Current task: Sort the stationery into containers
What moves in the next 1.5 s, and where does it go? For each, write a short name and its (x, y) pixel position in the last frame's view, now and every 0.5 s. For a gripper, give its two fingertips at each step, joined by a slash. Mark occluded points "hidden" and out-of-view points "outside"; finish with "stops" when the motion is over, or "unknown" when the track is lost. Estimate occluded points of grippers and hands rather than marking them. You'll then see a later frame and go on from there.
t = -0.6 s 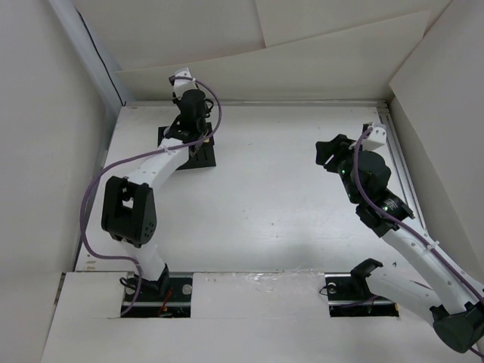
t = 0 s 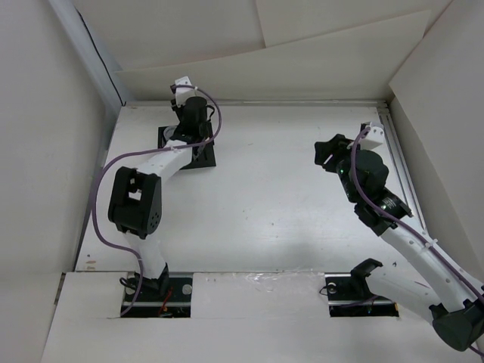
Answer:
robot's left gripper: (183, 109)/(189, 106) (183, 117)/(191, 114) (173, 114)/(199, 102) (160, 137)/(186, 121)
robot's right gripper: (317, 142)/(331, 145) (317, 142)/(331, 145) (316, 142)/(331, 145) (299, 146)/(325, 150)

